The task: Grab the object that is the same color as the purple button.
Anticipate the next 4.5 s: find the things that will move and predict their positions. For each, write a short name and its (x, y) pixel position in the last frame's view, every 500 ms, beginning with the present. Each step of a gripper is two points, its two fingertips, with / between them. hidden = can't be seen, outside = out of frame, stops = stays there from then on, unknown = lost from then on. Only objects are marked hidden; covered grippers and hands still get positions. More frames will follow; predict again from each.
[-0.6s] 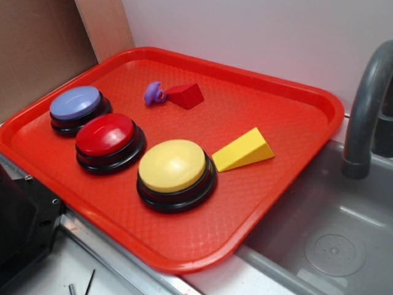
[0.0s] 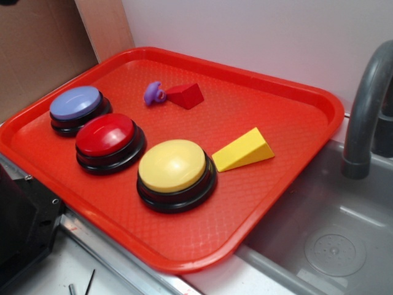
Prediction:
small purple toy: (155, 93) (155, 93) (155, 93) (155, 93) (155, 93) hidden hidden (150, 86) (130, 55) (96, 1)
robot's right gripper: outside outside/(22, 5) (46, 3)/(65, 27) (87, 32)/(102, 57) (119, 63)/(132, 89) (143, 79)/(158, 104) (152, 81)/(166, 102) (153, 86)/(164, 101) (126, 46)/(142, 57) outside

